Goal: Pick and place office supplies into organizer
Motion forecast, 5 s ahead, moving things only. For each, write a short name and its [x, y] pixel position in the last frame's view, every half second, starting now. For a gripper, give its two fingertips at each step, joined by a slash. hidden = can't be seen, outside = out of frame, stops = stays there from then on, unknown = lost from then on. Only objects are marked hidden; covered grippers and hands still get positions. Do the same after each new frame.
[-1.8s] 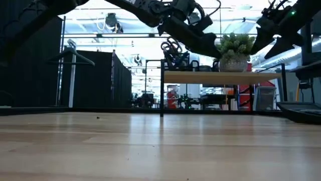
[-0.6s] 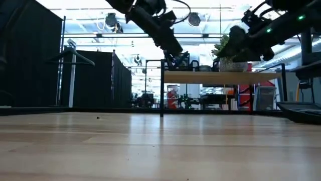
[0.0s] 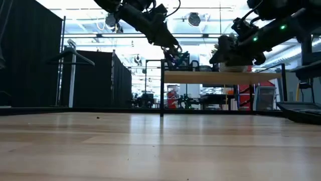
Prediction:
left gripper: [174, 49]/[179, 44] [174, 49]/[179, 44] [174, 49]/[179, 44] [174, 49]/[179, 44] [174, 49]/[179, 44] [174, 49]/[179, 44] [174, 49]/[179, 44] [174, 49]/[179, 44] [174, 49]/[179, 44] [173, 51]/[178, 47] [173, 55]/[178, 51]
right gripper: [210, 62]/[226, 65] [210, 65]/[227, 67] [212, 68]/[226, 68] [212, 68]/[225, 69] [211, 68]/[229, 69] [212, 69]/[230, 69] [213, 69]/[229, 69] [212, 66]/[222, 66] [210, 62]/[213, 62] [215, 52]/[219, 54] [238, 52]/[242, 53]

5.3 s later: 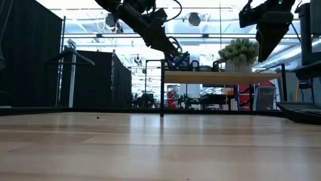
black calculator: [308, 114] [308, 114] [308, 114] [308, 114] [305, 114] [291, 115] [278, 115] [270, 115] [260, 114] [242, 114] [222, 113]
right gripper: [259, 62]/[263, 61] [286, 80]/[299, 79] [283, 83]/[301, 85] [282, 98]/[303, 97] [278, 111]/[300, 108] [253, 107]/[277, 109] [241, 106]/[264, 110] [246, 110]/[268, 111] [247, 112]/[268, 112] [229, 111]/[250, 111] [212, 108]/[232, 109]

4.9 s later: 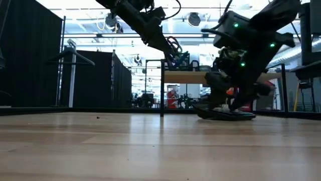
black calculator: [223, 113] [219, 112] [218, 112] [212, 111] [203, 111] [196, 111] [191, 110] [188, 110] [185, 110] stops
right gripper: [210, 109]/[230, 110] [224, 102]/[239, 106] [237, 114]/[246, 113] [226, 119]/[236, 118] [206, 117]/[219, 117] [191, 116]/[208, 116] [186, 117]/[206, 117] [181, 116]/[203, 117] [177, 116]/[199, 117] [190, 116]/[210, 115] [195, 116]/[213, 115]

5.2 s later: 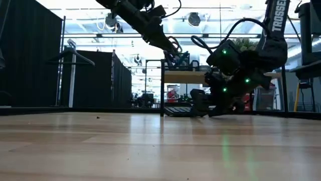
right gripper: [192, 116]/[209, 116] [182, 113]/[200, 116] [182, 113]/[199, 116] [185, 113]/[203, 116] [189, 114]/[208, 117] [192, 115]/[209, 115] [190, 113]/[208, 112] [191, 115]/[207, 112] [194, 113]/[211, 112] [208, 108]/[224, 112] outside

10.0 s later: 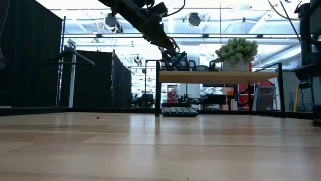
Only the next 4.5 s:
black stapler: [319, 115] [290, 107] [293, 109] [290, 110] [284, 109] stops
right gripper: outside [308, 119]/[319, 116] [297, 119]/[311, 116] [288, 119]/[300, 116] [280, 118]/[305, 114] [283, 109]/[310, 107] [290, 99]/[313, 100] [295, 91]/[316, 93] stops

